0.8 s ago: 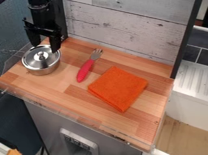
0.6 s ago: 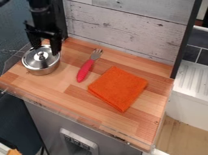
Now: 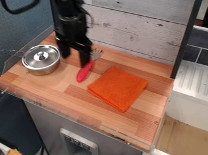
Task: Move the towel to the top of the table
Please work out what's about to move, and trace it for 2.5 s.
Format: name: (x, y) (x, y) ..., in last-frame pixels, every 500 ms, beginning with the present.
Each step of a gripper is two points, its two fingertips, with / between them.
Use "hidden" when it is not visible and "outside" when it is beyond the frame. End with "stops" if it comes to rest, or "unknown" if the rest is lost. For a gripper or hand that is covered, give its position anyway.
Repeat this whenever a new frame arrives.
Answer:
orange folded towel: (118, 88) (118, 88) (122, 84) (133, 74) (137, 70) (137, 70)
black robot gripper: (65, 58)/(84, 67) (86, 77)/(104, 89) (98, 84)/(116, 94) (114, 77)/(133, 86) (119, 73)/(139, 81) (120, 52)/(143, 60)

